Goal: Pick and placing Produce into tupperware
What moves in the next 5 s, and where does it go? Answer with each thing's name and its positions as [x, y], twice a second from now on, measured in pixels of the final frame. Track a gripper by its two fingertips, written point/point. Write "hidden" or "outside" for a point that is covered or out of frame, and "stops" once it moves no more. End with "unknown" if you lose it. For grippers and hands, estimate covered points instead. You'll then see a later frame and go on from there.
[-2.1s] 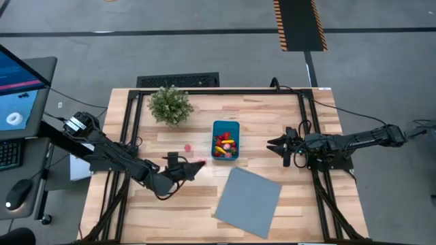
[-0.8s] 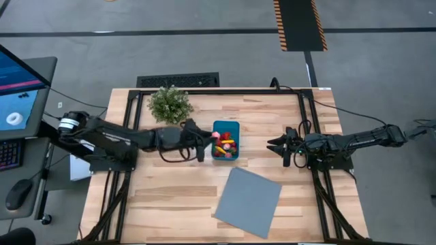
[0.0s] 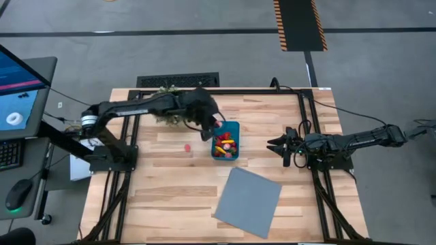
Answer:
light pink toy fruit: [218, 124] hidden hidden hidden [220, 147] stops
robot's left gripper: [217, 123]/[218, 126] [222, 139]/[222, 142] [221, 136]/[222, 141] [218, 129]/[219, 140] [210, 138]/[209, 149] [191, 133]/[192, 145] [184, 140]/[186, 151] [185, 139]/[187, 148] [188, 142]/[190, 152] [188, 145]/[190, 153] [192, 148]/[193, 152]

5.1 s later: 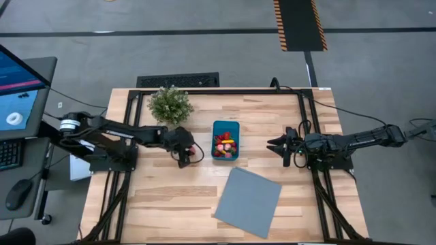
coral pink toy fruit: [191, 150] [193, 154] [193, 150] hidden [191, 137] [188, 133] [204, 152] [207, 141] [211, 130] hidden hidden
robot's left gripper: [193, 149]/[194, 154] [196, 152]/[195, 157] [195, 144]/[194, 147] [200, 148]/[197, 148] [193, 135]/[195, 139] [186, 128]/[190, 130] [208, 158]/[208, 159] [212, 150]/[212, 152] [213, 121]/[214, 124] [215, 132]/[216, 135] [221, 138]/[222, 143]

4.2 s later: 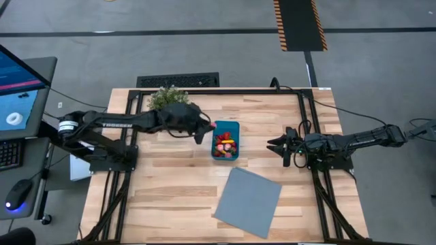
coral pink toy fruit: [213, 125] hidden hidden hidden [225, 141] stops
robot's left gripper: [214, 124]/[215, 127] [221, 134]/[222, 139] [220, 140]/[221, 144] [223, 135]/[226, 142] [236, 134]/[236, 146] [218, 143]/[211, 160] [176, 149]/[168, 168] [169, 143]/[165, 159] [172, 155]/[166, 170] [173, 146]/[173, 158] [169, 145]/[167, 160]
robot's right gripper: [267, 147]/[267, 142] [267, 147]/[267, 142] [267, 147]/[267, 142] [267, 147]/[267, 142] [267, 147]/[267, 142] [267, 147]/[267, 142] [268, 150]/[267, 143] [273, 152]/[271, 146] [276, 159]/[273, 152] [272, 154]/[269, 147] [274, 151]/[270, 144]

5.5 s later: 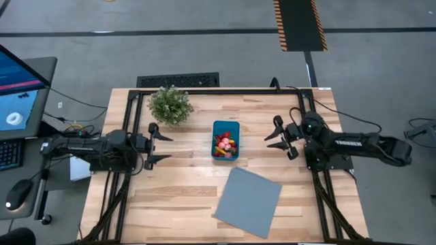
robot's left gripper: [174, 141]/[172, 155] [175, 140]/[174, 152] [173, 134]/[173, 146] [174, 134]/[174, 147] [175, 139]/[175, 151] [175, 139]/[175, 151] [175, 139]/[175, 151] [174, 139]/[175, 151] [174, 139]/[175, 151] [171, 143]/[169, 157] [171, 142]/[169, 156]
robot's right gripper: [267, 146]/[264, 140] [261, 139]/[260, 133] [261, 128]/[262, 122] [261, 128]/[262, 122] [265, 144]/[265, 138] [274, 159]/[272, 152] [273, 150]/[272, 144] stops

